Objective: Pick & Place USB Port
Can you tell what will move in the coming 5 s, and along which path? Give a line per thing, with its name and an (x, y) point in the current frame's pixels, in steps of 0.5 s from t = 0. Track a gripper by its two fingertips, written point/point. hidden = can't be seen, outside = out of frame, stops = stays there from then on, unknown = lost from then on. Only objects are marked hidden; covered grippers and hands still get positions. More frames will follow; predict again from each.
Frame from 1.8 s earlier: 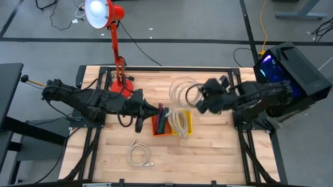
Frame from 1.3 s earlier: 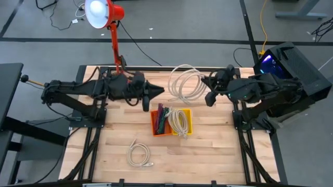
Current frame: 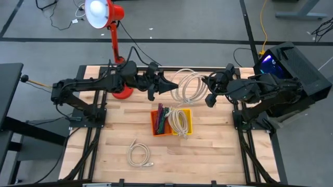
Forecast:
large white coiled cable: (189, 87) (191, 86) (193, 84) (196, 83) (196, 85) (190, 88) (184, 87) (180, 86) (178, 88) (180, 103) (179, 115)
robot's left gripper: (178, 86)/(178, 87) (178, 87)/(178, 87) (177, 88)/(176, 90) (177, 88)/(176, 92) (177, 83)/(177, 87) (178, 80)/(177, 85) (178, 84)/(177, 88) (178, 83)/(178, 87) (177, 87)/(177, 87) (180, 100)/(180, 100) (181, 109)/(182, 108)
robot's right gripper: (202, 79)/(202, 79) (203, 80)/(203, 80) (205, 79)/(205, 79) (212, 75)/(212, 75) (210, 77)/(210, 77) (203, 80)/(203, 80) (198, 77)/(198, 77) (192, 79)/(192, 79) (198, 75)/(200, 72) (211, 66)/(212, 64) (229, 57)/(230, 55)

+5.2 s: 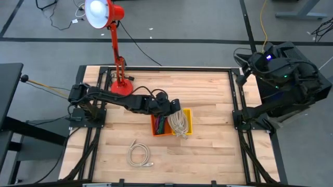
robot's left gripper: (178, 110)/(178, 110) (183, 116)/(183, 116) (182, 116)/(184, 116) (181, 114)/(184, 114) (179, 116)/(184, 115) (175, 110)/(180, 109) (153, 96)/(159, 96) (140, 96)/(146, 99) (129, 133)/(132, 140) (126, 149)/(130, 153) (128, 154)/(133, 157)
robot's right gripper: (234, 57)/(235, 55) (238, 57)/(240, 55) (238, 57)/(240, 56) (237, 59)/(239, 57) (237, 59)/(239, 57) (239, 61)/(240, 59) (223, 83)/(224, 81) (184, 112)/(184, 110) (177, 102)/(177, 101) (181, 99)/(181, 98) (185, 100)/(185, 98)

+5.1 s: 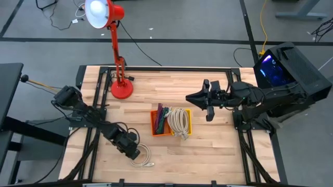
small white coiled cable: (139, 155) (142, 156) (145, 136) (148, 106) (165, 97) (173, 96) (176, 92) (179, 88) (182, 83) (188, 89) (192, 101)
robot's left gripper: (128, 153)/(133, 156) (135, 149)/(135, 150) (133, 139)/(133, 139) (138, 104)/(138, 104) (155, 91)/(156, 92) (165, 90)/(166, 91) (166, 88)/(167, 89) (166, 88)/(167, 89) (165, 86)/(167, 88) (164, 82)/(166, 84) (163, 80)/(165, 82)
robot's right gripper: (186, 99)/(186, 97) (187, 98)/(187, 96) (187, 99)/(187, 97) (187, 99)/(187, 98) (188, 98)/(188, 97) (188, 102)/(187, 100) (185, 104)/(185, 102) (182, 101)/(181, 99) (183, 95)/(183, 94) (194, 99)/(194, 99) (198, 106)/(198, 106)

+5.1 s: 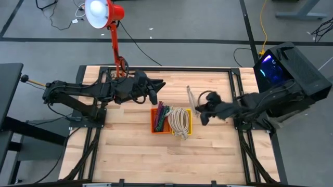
small white coiled cable: (193, 104) (185, 116) (182, 121) stops
robot's left gripper: (163, 81)/(165, 83) (165, 86)/(167, 88) (166, 88)/(167, 90) (166, 87)/(167, 90) (166, 87)/(167, 90) (166, 87)/(167, 90) (166, 87)/(167, 90) (166, 87)/(167, 90) (134, 82)/(135, 85) (117, 85)/(118, 87) (128, 98)/(129, 100)
robot's right gripper: (196, 108)/(196, 107) (185, 118)/(185, 118) (182, 125)/(182, 125) (184, 126)/(184, 125) (181, 126)/(183, 124) (180, 125)/(182, 123) (180, 123)/(182, 121) (186, 108)/(188, 105) (221, 90)/(221, 86) (242, 84)/(242, 81) (234, 90)/(234, 86)

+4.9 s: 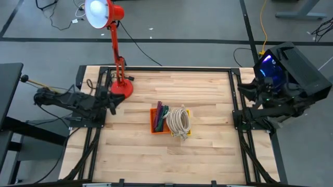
robot's left gripper: (125, 94)/(126, 96) (132, 100)/(132, 100) (129, 90)/(130, 91) (133, 95)/(133, 95) (134, 99)/(134, 99) (134, 104)/(135, 105) (135, 108)/(135, 109) (135, 107)/(135, 108) (132, 103)/(132, 104) stops
robot's right gripper: (238, 88)/(237, 84) (223, 92)/(223, 89) (215, 96)/(215, 94) (215, 97)/(214, 95) (209, 104)/(209, 102) (205, 120)/(205, 117) (205, 123)/(205, 119) (205, 122)/(205, 119) (211, 116)/(209, 112) (213, 113)/(211, 108) (213, 113)/(211, 109)

